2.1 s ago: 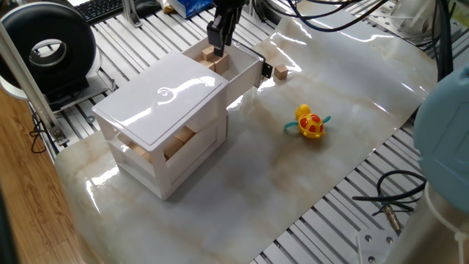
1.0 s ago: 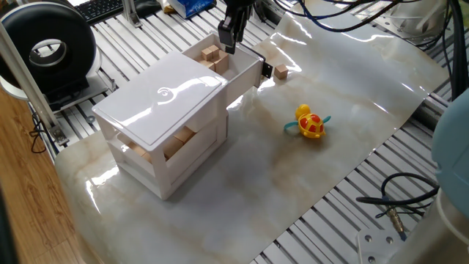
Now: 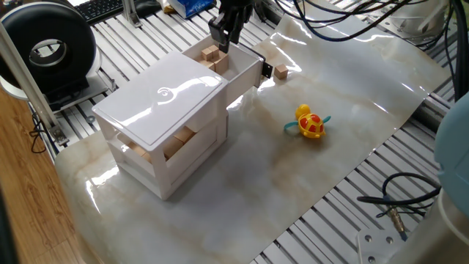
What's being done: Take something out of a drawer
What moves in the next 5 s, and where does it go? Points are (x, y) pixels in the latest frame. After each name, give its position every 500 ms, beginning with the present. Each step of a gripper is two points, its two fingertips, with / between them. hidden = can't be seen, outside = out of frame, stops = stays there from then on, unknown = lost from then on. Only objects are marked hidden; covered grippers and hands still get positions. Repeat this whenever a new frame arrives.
gripper: (221, 51)/(232, 42) (219, 50)/(230, 41) (215, 49)/(225, 41) (212, 49)/(223, 41) (211, 48)/(221, 40) (210, 45)/(221, 36) (211, 42)/(221, 34) (204, 43)/(216, 34) (198, 48)/(212, 38) (195, 51)/(211, 41) (197, 54)/(212, 44)

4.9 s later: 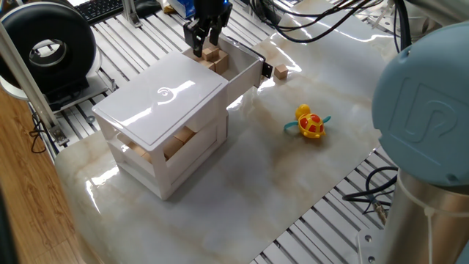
gripper: (196, 54)/(212, 44) (198, 57)/(213, 47) (200, 58)/(211, 49) (197, 58)/(209, 49) (197, 57)/(207, 49) (204, 52)/(204, 52) (201, 53)/(214, 42) (200, 47)/(216, 32) (195, 49)/(211, 33) (193, 53)/(210, 38) (195, 56)/(212, 41)

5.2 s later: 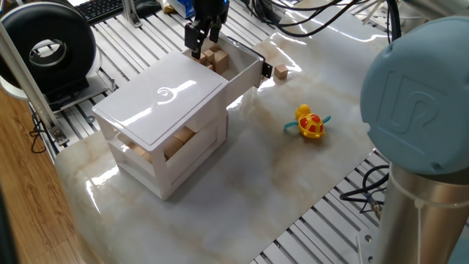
small wooden cube: (209, 56) (208, 56) (209, 55) (211, 55) (214, 56) (214, 56) (214, 56) (214, 56) (215, 55) (215, 54) (215, 48)
gripper: (195, 56)/(212, 42) (194, 57)/(211, 43) (201, 55)/(202, 54) (204, 52)/(204, 51) (202, 49)/(210, 42) (199, 49)/(215, 36) (201, 54)/(216, 40) (204, 58)/(218, 46) (208, 59)/(219, 49) (215, 54)/(215, 54) (215, 48)/(215, 48)

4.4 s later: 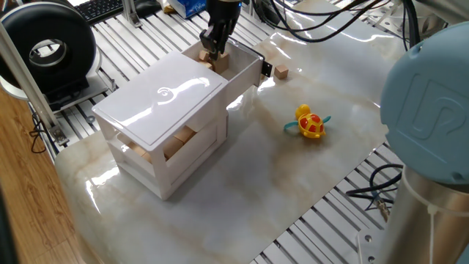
small wooden cube: (215, 55) (215, 49) (215, 43) (225, 35) (236, 27) (247, 19) (252, 18) (254, 24) (250, 31) (252, 37) (255, 44)
gripper: (214, 55)/(215, 54) (215, 51)/(215, 51) (213, 44)/(213, 44) (225, 38)/(226, 37) (244, 25)/(244, 24) (246, 19)/(246, 19) (251, 19)/(251, 19) (254, 23)/(254, 22) (249, 32)/(249, 32) (250, 36)/(251, 36) (254, 43)/(254, 43)

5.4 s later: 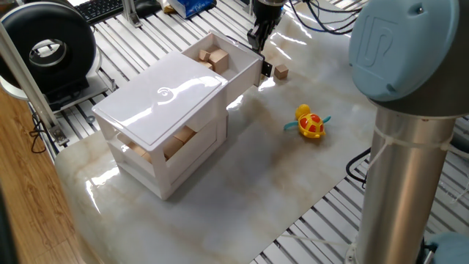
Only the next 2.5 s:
gripper: (255, 51)/(256, 51) (256, 57)/(257, 57) (254, 63)/(259, 59) (253, 66)/(261, 57) (262, 56)/(267, 50) (272, 41)/(272, 41)

